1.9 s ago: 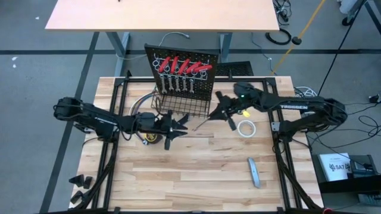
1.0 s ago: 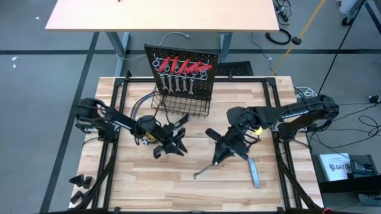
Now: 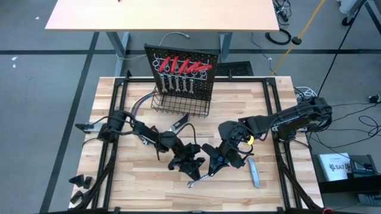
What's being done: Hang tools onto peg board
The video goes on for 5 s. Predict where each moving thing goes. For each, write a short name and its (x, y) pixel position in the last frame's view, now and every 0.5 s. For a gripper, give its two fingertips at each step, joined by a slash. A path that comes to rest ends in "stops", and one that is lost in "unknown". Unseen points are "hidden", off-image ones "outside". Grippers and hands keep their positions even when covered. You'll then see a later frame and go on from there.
silver combination wrench: (199, 180) (198, 176) (200, 166) (205, 151) (209, 134) (212, 114) (194, 107) (196, 99) (196, 92) stops
robot's left gripper: (200, 180)/(196, 181) (197, 184)/(194, 184) (195, 186)/(194, 186) (198, 176)/(198, 176) (211, 143)/(211, 143) (218, 118)/(218, 118) (197, 110)/(197, 110) (202, 102)/(202, 102) (202, 95)/(202, 96) stops
robot's right gripper: (210, 176)/(210, 176) (208, 173)/(208, 173) (207, 172)/(207, 172) (202, 162)/(197, 156) (224, 135)/(221, 125) (230, 116)/(230, 107) (234, 112)/(234, 103) (228, 111)/(229, 102) (225, 108)/(226, 100) stops

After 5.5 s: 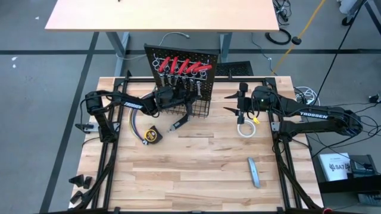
silver combination wrench: (199, 90) (201, 93) (197, 88) (196, 86) (198, 86) (199, 83) (201, 80) stops
robot's left gripper: (199, 93)/(201, 96) (202, 101)/(204, 106) (203, 111)/(204, 116) (200, 110)/(201, 116) (178, 106)/(179, 112) (172, 107)/(174, 112) (173, 116)/(173, 122) (174, 125)/(175, 131) (175, 122)/(178, 127) (176, 119)/(179, 126) (179, 122)/(182, 129)
robot's right gripper: (223, 107)/(224, 98) (223, 107)/(224, 98) (223, 107)/(224, 99) (210, 100)/(210, 99) (207, 93)/(207, 93) (211, 83)/(211, 83) (211, 87)/(211, 87) (214, 117)/(214, 117) (213, 124)/(213, 124) stops

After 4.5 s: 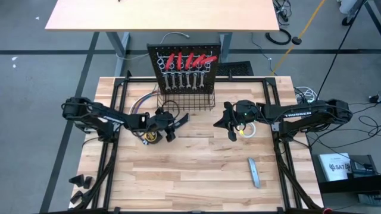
black utility knife: (179, 123) (180, 124) (182, 126) (188, 123) (188, 100) (187, 92) (186, 100) stops
robot's left gripper: (176, 119)/(179, 126) (179, 122)/(182, 129) (180, 126)/(181, 130) (186, 127)/(187, 132) (186, 95)/(186, 100) (185, 89)/(185, 94) (187, 89)/(187, 98) (188, 96)/(188, 105) (192, 118)/(190, 128) (189, 137)/(187, 147) (171, 134)/(171, 144)
robot's right gripper: (213, 126)/(213, 126) (213, 126)/(213, 126) (214, 126)/(214, 126) (215, 128)/(215, 128) (216, 128)/(216, 128) (217, 126)/(217, 126) (217, 127)/(217, 127) (223, 129)/(223, 129) (236, 131)/(236, 131) (236, 135)/(236, 135) (232, 148)/(233, 147)

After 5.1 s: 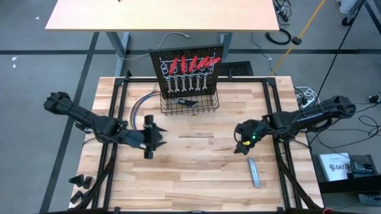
silver-blue utility knife: (254, 172) (254, 172) (254, 173) (254, 174) (247, 165) (229, 142) (208, 114) (201, 98) (199, 99) (195, 100) (195, 100)
robot's left gripper: (167, 131)/(167, 142) (166, 131)/(166, 142) (167, 132)/(168, 142) (167, 132)/(168, 142) (168, 132)/(168, 142) (170, 133)/(170, 143) (175, 139)/(175, 149) (178, 141)/(178, 151) stops
robot's right gripper: (234, 152)/(235, 150) (250, 164)/(254, 163) (251, 167)/(255, 165) (250, 169)/(254, 167) (242, 160)/(245, 158) (223, 146)/(225, 142) (202, 115)/(203, 110) (195, 96)/(197, 92) (194, 98)/(198, 92) (196, 108)/(200, 100) (226, 136)/(230, 128)

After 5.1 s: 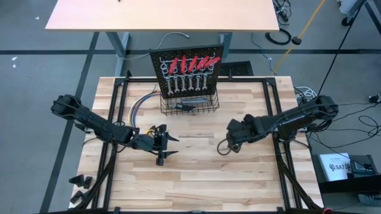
white tape roll: hidden hidden hidden hidden (204, 107) (204, 98) (201, 99) (199, 102) stops
robot's left gripper: (179, 141)/(179, 151) (179, 141)/(179, 151) (180, 139)/(179, 150) (180, 139)/(179, 150) (180, 139)/(179, 150) (180, 139)/(179, 150) (179, 140)/(178, 150) (179, 141)/(178, 151) (164, 139)/(164, 149) (144, 136)/(148, 144) (135, 121)/(141, 126)
robot's right gripper: (232, 137)/(237, 130) (238, 138)/(243, 132) (240, 137)/(243, 133) (232, 139)/(233, 138) (201, 127)/(201, 126) (196, 104)/(197, 103) (197, 100)/(198, 99) (196, 105)/(200, 100) (202, 117)/(205, 111) (201, 141)/(203, 134) (182, 155)/(181, 152)

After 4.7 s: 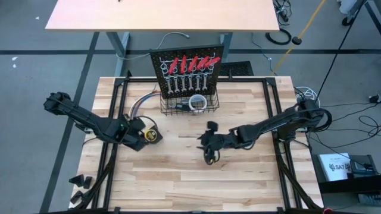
yellow and black tape measure: (153, 136) (153, 136) (161, 142) (169, 149) (171, 150) (172, 151) (168, 145) stops
robot's left gripper: (140, 127)/(145, 135) (136, 121)/(139, 123) (151, 131)/(151, 131) (167, 138)/(167, 138) (161, 141)/(161, 141) (165, 149)/(165, 149) (167, 163)/(167, 163) (159, 134)/(159, 134) (162, 133)/(162, 133) (157, 145)/(157, 145) (159, 154)/(159, 154)
robot's right gripper: (198, 146)/(199, 139) (179, 151)/(179, 151) (178, 151)/(178, 151) (181, 149)/(181, 149) (183, 159)/(183, 159) (178, 163)/(178, 163) (181, 138)/(181, 138) (176, 158)/(176, 158) (173, 155)/(173, 155) (180, 139)/(180, 139) (182, 136)/(182, 136)

